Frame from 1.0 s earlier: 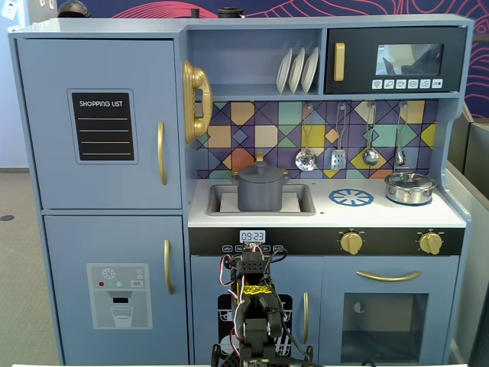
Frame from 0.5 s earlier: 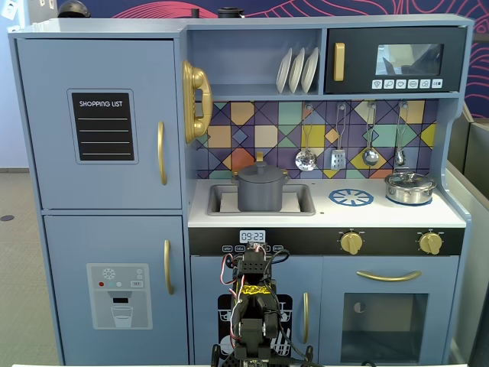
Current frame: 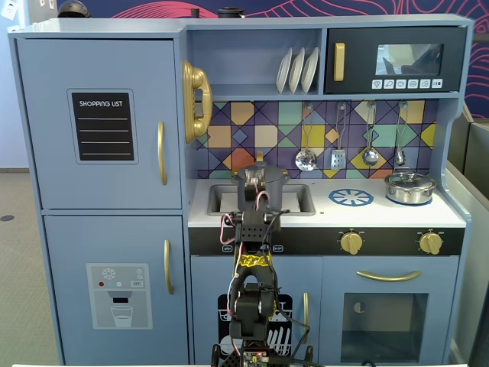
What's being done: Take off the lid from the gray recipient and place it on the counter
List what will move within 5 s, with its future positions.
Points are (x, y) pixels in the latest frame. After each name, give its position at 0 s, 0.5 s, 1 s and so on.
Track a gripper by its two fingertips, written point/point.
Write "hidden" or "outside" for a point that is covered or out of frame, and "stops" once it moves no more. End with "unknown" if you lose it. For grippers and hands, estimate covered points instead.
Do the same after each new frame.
gray pot lid: (261, 173) (261, 173) (261, 173) (261, 173) (261, 173) (262, 167) (291, 162) (327, 177) (336, 187) (338, 196) (340, 206)
black robot gripper: (254, 206)/(261, 206) (255, 182)/(270, 181) (256, 171)/(274, 169) (257, 167)/(274, 166) (256, 166)/(265, 166) (257, 161)/(266, 161) (285, 156)/(294, 157) (323, 169)/(331, 171) (332, 179)/(340, 182) (334, 189)/(342, 191) (335, 198)/(345, 200)

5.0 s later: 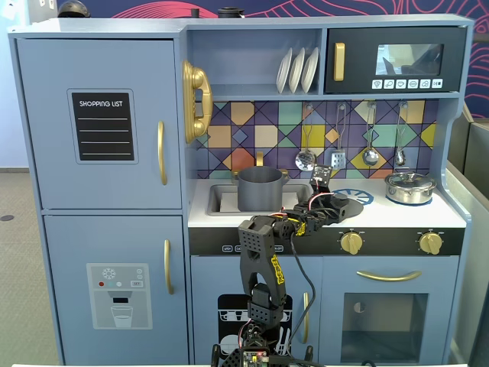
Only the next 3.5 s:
black robot gripper: (335, 198)/(345, 200) (336, 197)/(349, 200) (335, 196)/(355, 198) (324, 187)/(342, 188) (267, 209)/(275, 209) (250, 253)/(254, 253) (248, 267)/(253, 267) (248, 267)/(253, 267)

